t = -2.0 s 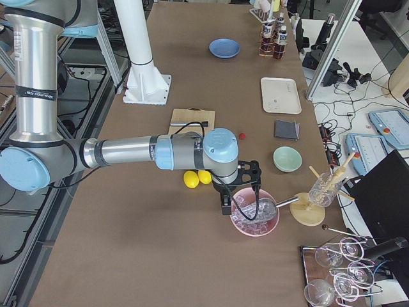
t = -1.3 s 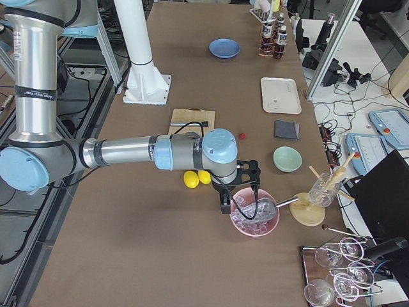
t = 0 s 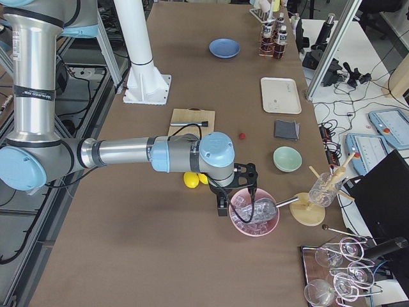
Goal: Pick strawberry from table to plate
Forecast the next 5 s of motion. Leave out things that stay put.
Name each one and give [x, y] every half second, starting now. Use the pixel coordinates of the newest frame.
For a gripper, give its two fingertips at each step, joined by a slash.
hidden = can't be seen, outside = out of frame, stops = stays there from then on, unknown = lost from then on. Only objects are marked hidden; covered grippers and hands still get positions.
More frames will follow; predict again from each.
robot's left gripper: outside outside outside outside outside outside outside outside outside outside/[233, 1] [240, 8]/[235, 13]
robot's right gripper: [224, 187]/[224, 211] [222, 186]/[222, 211] [222, 187]/[222, 211] [222, 186]/[222, 211] [222, 186]/[222, 211] [222, 186]/[222, 210] [225, 185]/[225, 209] [226, 184]/[226, 208] [228, 179]/[230, 202] [234, 166]/[238, 188] [239, 153]/[241, 173]

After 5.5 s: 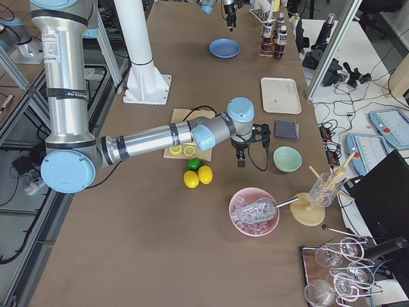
blue plate: [224, 48] [224, 48] [223, 49] [225, 48] [228, 48] [224, 63] [218, 76] [211, 86] [206, 89] stops
robot's left gripper: [234, 28]/[231, 32] [229, 37]/[226, 41] [227, 42]/[226, 43] [226, 43]/[226, 43] [232, 43]/[232, 43] [231, 54]/[231, 54] [220, 69]/[220, 70] [215, 77]/[215, 77] [210, 81]/[210, 82] stops
robot's right gripper: [240, 145]/[241, 164] [239, 144]/[240, 163] [239, 144]/[239, 162] [239, 144]/[239, 162] [239, 141]/[240, 159] [238, 133]/[238, 149] [239, 127]/[239, 141] [238, 128]/[238, 141] [238, 127]/[238, 140] [243, 127]/[242, 139] [243, 130]/[243, 142]

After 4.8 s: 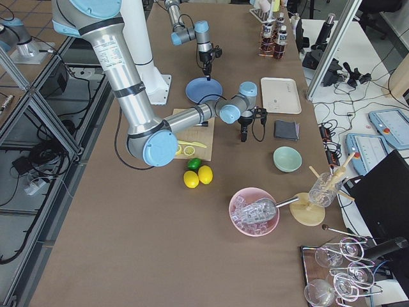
robot's left gripper: [209, 81]/[208, 81] [209, 79]/[208, 81] [211, 74]/[208, 78] [223, 65]/[220, 69] [238, 50]/[233, 57] [241, 44]/[236, 51] [240, 31]/[235, 38] [241, 19]/[236, 27] [242, 15]/[236, 23] [242, 15]/[237, 22] [242, 11]/[236, 19]
robot's right gripper: [243, 129]/[243, 142] [243, 130]/[243, 142] [242, 134]/[241, 138] [247, 125]/[247, 129] [241, 99]/[241, 103] [227, 87]/[227, 91] [215, 84]/[215, 87] [210, 86]/[210, 90] [207, 90]/[207, 93] [206, 88]/[206, 94] [216, 84]/[216, 95]

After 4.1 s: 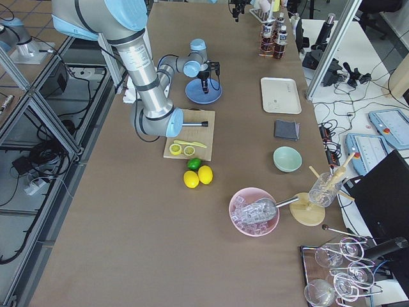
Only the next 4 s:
robot's left gripper: [242, 15]/[237, 22] [242, 15]/[237, 22] [241, 9]/[236, 16] outside outside outside stops
robot's right gripper: [206, 90]/[206, 93] [206, 86]/[206, 94] [222, 87]/[222, 99] [242, 124]/[245, 138] [244, 171]/[246, 191] [237, 195]/[236, 218] [234, 200]/[233, 224] stops

